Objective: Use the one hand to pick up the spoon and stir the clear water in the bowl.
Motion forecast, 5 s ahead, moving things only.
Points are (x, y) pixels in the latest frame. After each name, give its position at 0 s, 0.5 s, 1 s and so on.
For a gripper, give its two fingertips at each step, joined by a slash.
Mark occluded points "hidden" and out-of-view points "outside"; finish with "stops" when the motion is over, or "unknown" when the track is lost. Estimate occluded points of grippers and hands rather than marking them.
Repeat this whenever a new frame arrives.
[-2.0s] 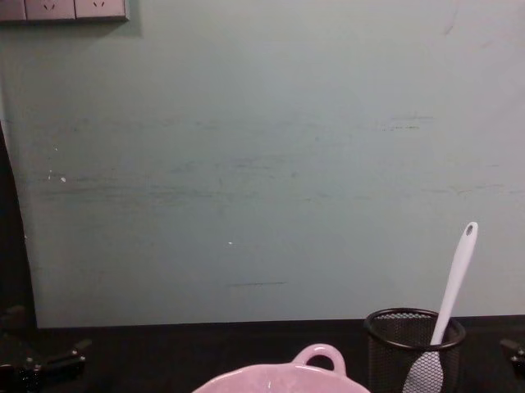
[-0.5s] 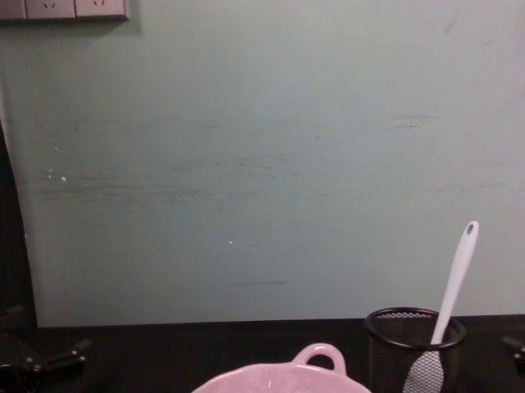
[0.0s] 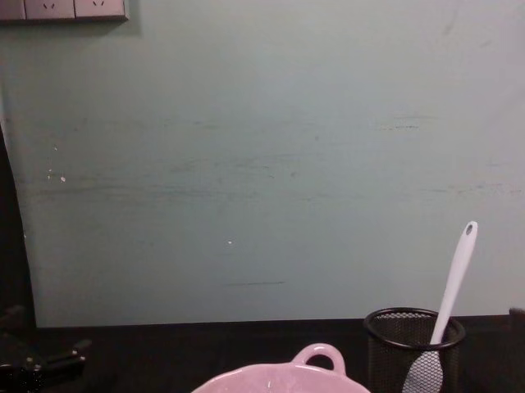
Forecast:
white silicone spatula: (441, 324) (441, 324) (441, 324) (441, 324) (441, 324) (441, 324) (442, 324) (443, 324) (444, 320) (444, 295) (440, 238)
robot's right gripper: (517, 319)/outside (498, 266)/outside (467, 240)/(511, 269) (440, 241)/(485, 267) (426, 238)/(472, 262) (425, 239)/(470, 263) (432, 243)/(461, 258) (446, 249)/(454, 253) (448, 245)/(455, 248) (448, 212)/(454, 215) (441, 153)/(448, 154)

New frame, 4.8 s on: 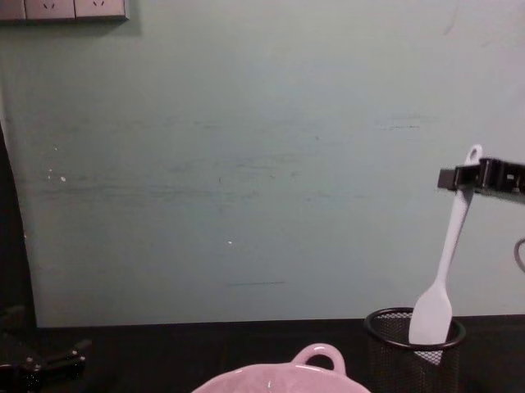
white silicone spatula: (444, 262) (435, 203) (397, 184) (342, 228) (301, 273) (290, 301) (289, 328) (283, 348) (255, 338) (250, 329) (280, 328)
robot's right gripper: (445, 179)/(452, 180) (430, 119)/(437, 121) (384, 100)/(391, 101) (323, 140)/(329, 140) (270, 184)/(278, 183) (261, 215)/(269, 214) (280, 246)/(287, 243) (254, 278)/(261, 275) (215, 252)/(223, 249) (231, 246)/(239, 244) (260, 241)/(267, 238)

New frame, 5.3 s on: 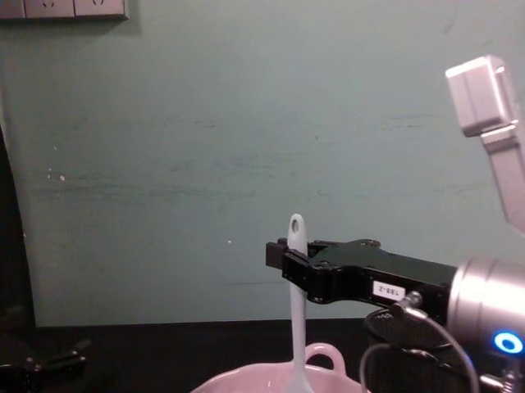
white silicone spatula: (299, 335) (271, 357) (241, 350) (243, 339) (256, 342) (269, 345) (264, 344) (231, 339) (267, 324) (297, 329) (280, 345)
robot's right gripper: (272, 252)/(279, 249) (241, 278)/(249, 275) (208, 267)/(216, 264) (229, 246)/(237, 244) (270, 242)/(278, 239) (270, 248)/(278, 246) (232, 264)/(240, 261) (206, 251)/(214, 248) (239, 236)/(247, 234) (279, 244)/(287, 242) (246, 264)/(254, 261)

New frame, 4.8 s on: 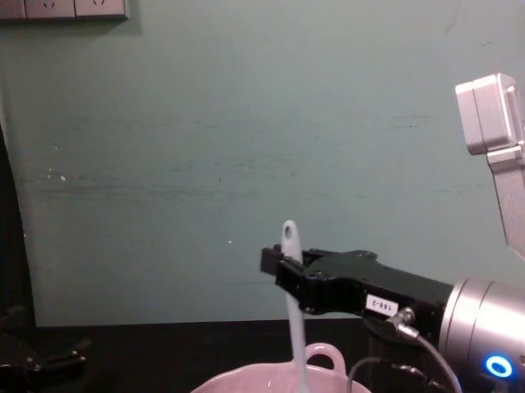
white silicone spatula: (298, 342) (253, 350) (258, 342) (292, 331) (276, 341) (261, 351) (231, 348) (238, 333) (272, 319) (307, 305) (331, 274)
robot's right gripper: (267, 258)/(274, 255) (213, 268)/(221, 265) (221, 259)/(228, 258) (257, 245)/(264, 244) (265, 251)/(273, 248) (223, 265)/(231, 263) (198, 258)/(206, 256) (211, 245)/(219, 243) (247, 234)/(254, 232) (284, 216)/(292, 215) (313, 176)/(321, 176)

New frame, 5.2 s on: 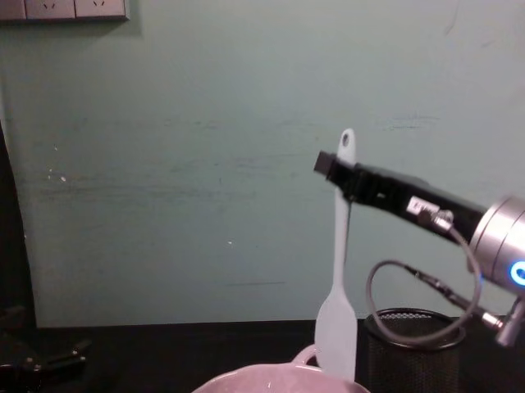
white silicone spatula: (340, 260) (385, 203) (420, 194) (432, 217) (437, 243) (441, 276) (442, 302) (441, 313) (440, 319) (437, 322) (436, 324)
robot's right gripper: (326, 156)/(333, 158) (386, 104)/(393, 106) (424, 106)/(432, 109) (438, 133)/(444, 136) (443, 159)/(450, 162) (447, 194)/(453, 198) (450, 218)/(456, 222) (446, 227)/(452, 231) (442, 233)/(449, 237) (437, 239)/(443, 242) (436, 239)/(442, 243)

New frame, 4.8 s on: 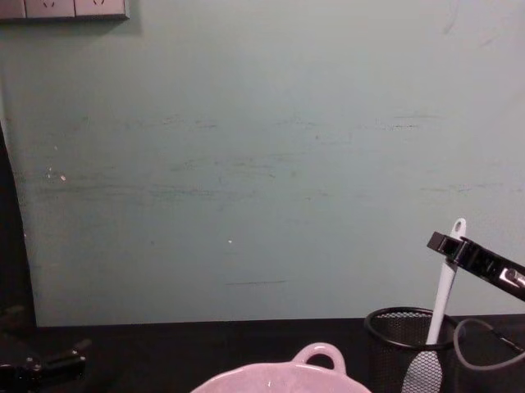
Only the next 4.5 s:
robot's right gripper: (436, 240)/(442, 243) (429, 235)/(446, 244) (417, 229)/(456, 249) (428, 234)/(479, 251) (448, 242)/(499, 258) (469, 246)/(523, 251) outside outside outside outside

